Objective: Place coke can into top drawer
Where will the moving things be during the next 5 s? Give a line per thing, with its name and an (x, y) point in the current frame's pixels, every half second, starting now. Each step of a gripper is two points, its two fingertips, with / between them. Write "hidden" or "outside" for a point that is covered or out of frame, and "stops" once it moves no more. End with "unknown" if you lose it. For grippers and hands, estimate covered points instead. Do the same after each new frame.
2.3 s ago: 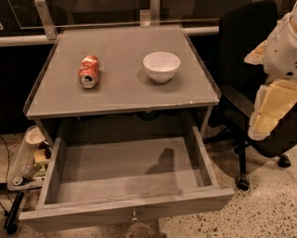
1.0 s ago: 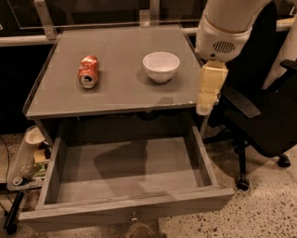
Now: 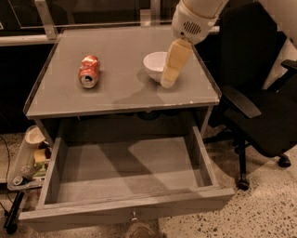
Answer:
robot gripper with yellow fingers: (166, 86)/(175, 35) (155, 77)/(170, 30) (143, 68)/(164, 25) (126, 66)/(151, 26) (116, 73)/(140, 32) (102, 78)/(126, 38) (98, 81)/(123, 41) (85, 70)/(118, 41) (72, 59)/(112, 40) (70, 65)/(110, 47) (67, 71)/(109, 54)

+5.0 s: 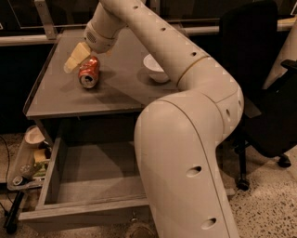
red coke can: (89, 72) (89, 72) (89, 72) (89, 73) (88, 74) (87, 75) (87, 76) (88, 75) (89, 75) (95, 79) (100, 83)
robot gripper with yellow fingers: (67, 71)/(109, 54) (66, 74)/(108, 56) (66, 77)/(108, 58) (66, 79)/(106, 60) (68, 78)/(101, 63) (70, 77)/(97, 66) (73, 77)/(95, 67) (76, 77)/(93, 68) (78, 77)/(91, 68) (84, 81)/(97, 72) (89, 86)/(102, 75)

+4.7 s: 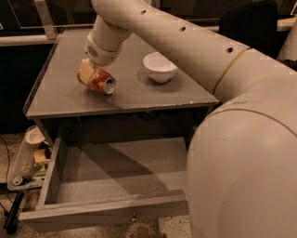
red coke can: (97, 80) (103, 89) (114, 106) (117, 113) (122, 125) (128, 151) (133, 169) (132, 169) (130, 170) stops
robot gripper with yellow fingers: (86, 83)/(99, 73) (91, 92)/(105, 81) (99, 108)/(115, 97) (102, 116)/(119, 103) (105, 127)/(124, 114) (113, 149)/(132, 140) (120, 165)/(137, 158) (120, 165)/(137, 158) (119, 165)/(136, 160) (117, 165)/(138, 160) (115, 165)/(140, 160)

